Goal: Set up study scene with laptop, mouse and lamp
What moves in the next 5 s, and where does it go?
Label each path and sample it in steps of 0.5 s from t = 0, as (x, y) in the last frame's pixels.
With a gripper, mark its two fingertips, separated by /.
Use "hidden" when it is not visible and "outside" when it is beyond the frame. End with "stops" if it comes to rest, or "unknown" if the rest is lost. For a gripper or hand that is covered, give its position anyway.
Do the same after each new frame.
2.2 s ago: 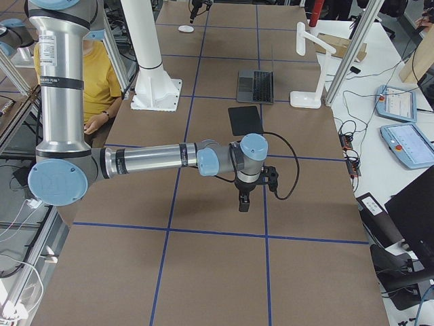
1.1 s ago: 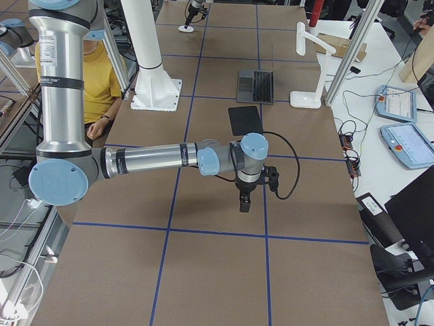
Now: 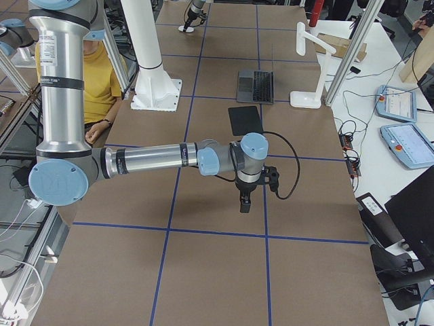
white computer mouse: (186, 29) (186, 29) (184, 29) (183, 29) (183, 30) (190, 37) (201, 47) (212, 60) (224, 73) (231, 85) (239, 96)
robot's left gripper: (187, 27)/(183, 33) (186, 29)/(184, 33) (186, 29)/(183, 33) (182, 30)/(180, 32) (182, 31)/(180, 34) (189, 38)/(188, 41) (200, 48)/(200, 52) (212, 59)/(212, 64) (223, 74)/(224, 80) (235, 92)/(237, 98) (244, 100)/(246, 107)
robot's right gripper: (242, 191)/(243, 211) (242, 191)/(243, 211) (242, 190)/(244, 211) (242, 190)/(244, 210) (242, 191)/(244, 211) (242, 192)/(243, 212) (242, 194)/(243, 214) (236, 206)/(237, 228) (228, 213)/(229, 236) stops

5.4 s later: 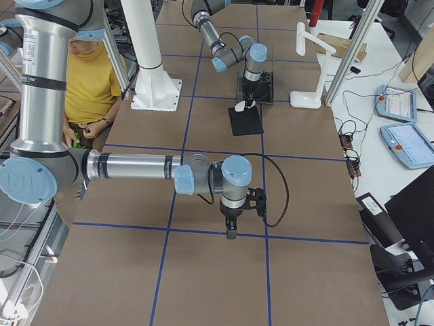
robot's left gripper: (243, 104)/(245, 110) (239, 105)/(241, 113) (241, 101)/(243, 111) (242, 86)/(242, 94) (245, 51)/(243, 58) (253, 17)/(248, 24) outside outside outside stops

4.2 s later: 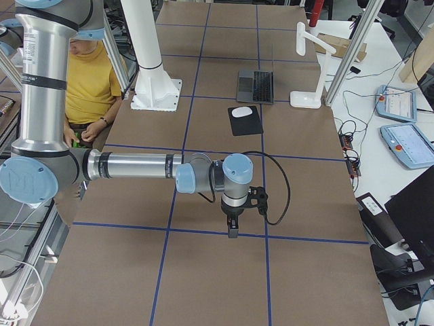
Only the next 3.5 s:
robot's right gripper: (230, 212)/(232, 235) (231, 211)/(233, 234) (232, 210)/(234, 233) (232, 208)/(234, 231) (232, 207)/(234, 229) (232, 206)/(235, 228) stops

